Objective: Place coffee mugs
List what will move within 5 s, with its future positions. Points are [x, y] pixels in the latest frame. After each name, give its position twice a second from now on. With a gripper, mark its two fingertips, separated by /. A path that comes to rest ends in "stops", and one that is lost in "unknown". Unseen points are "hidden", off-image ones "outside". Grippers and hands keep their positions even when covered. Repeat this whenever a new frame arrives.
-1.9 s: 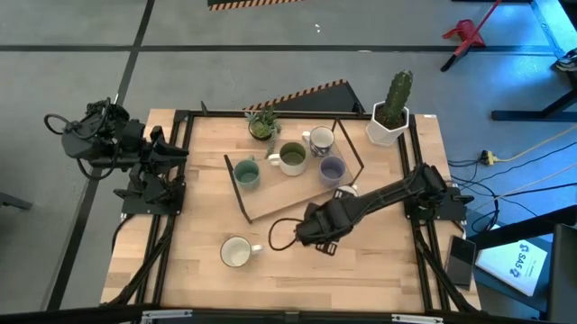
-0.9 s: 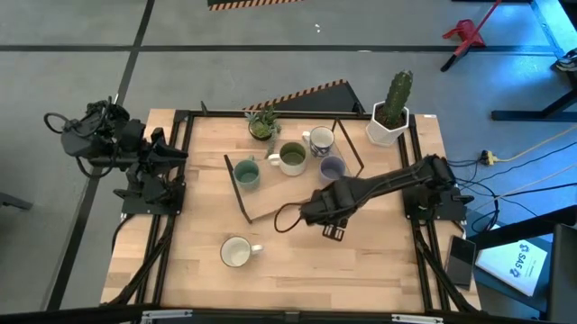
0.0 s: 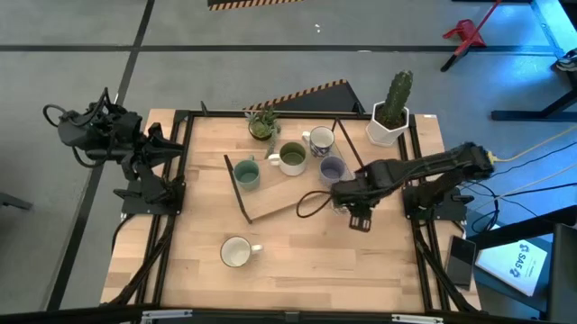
blue patterned white mug: [344, 199] [343, 199] [342, 198] [328, 199] [298, 200] hidden hidden hidden hidden hidden hidden
robot's right gripper: [357, 212]/[359, 201] [339, 211]/[340, 201] [342, 213]/[342, 210] [330, 222]/[330, 222] [305, 210]/[305, 210] [304, 198]/[304, 198] [304, 197]/[304, 197] [304, 195]/[304, 194] stops

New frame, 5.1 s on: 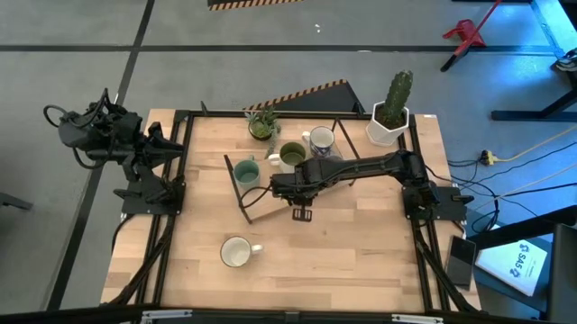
plain white mug: [237, 251] [237, 251] [237, 251] [237, 251] [237, 251] [237, 251] [241, 253] [245, 255] [255, 250] [264, 237] [267, 219]
robot's right gripper: [300, 197]/[300, 192] [299, 190]/[300, 183] [298, 190]/[299, 182] [263, 218]/[262, 205] [242, 271]/[235, 261] [253, 266]/[246, 258] [257, 261]/[249, 253] [260, 257]/[253, 251] [260, 257]/[259, 256] [280, 251]/[280, 251] [276, 227]/[276, 227]

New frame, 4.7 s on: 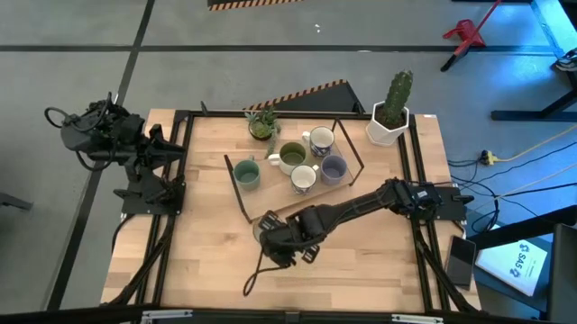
plain white mug: [268, 229] [267, 212] [266, 198] [265, 194] stops
robot's left gripper: [187, 150]/[184, 155] [187, 150]/[184, 155] [187, 150]/[184, 155] [187, 150]/[184, 155] [187, 150]/[184, 156] [187, 150]/[184, 155] [186, 145]/[184, 151] [180, 125]/[179, 131] [196, 152]/[196, 157] [213, 183]/[213, 188] [214, 190]/[214, 196]
robot's right gripper: [280, 240]/[280, 240] [279, 218]/[279, 218] [277, 209]/[277, 209] [276, 206]/[275, 205] [273, 202]/[269, 199] [271, 199]/[268, 195] [307, 164]/[305, 158] [361, 147]/[361, 141] [374, 158]/[377, 154] [365, 167]/[367, 163] [365, 167]/[367, 163]

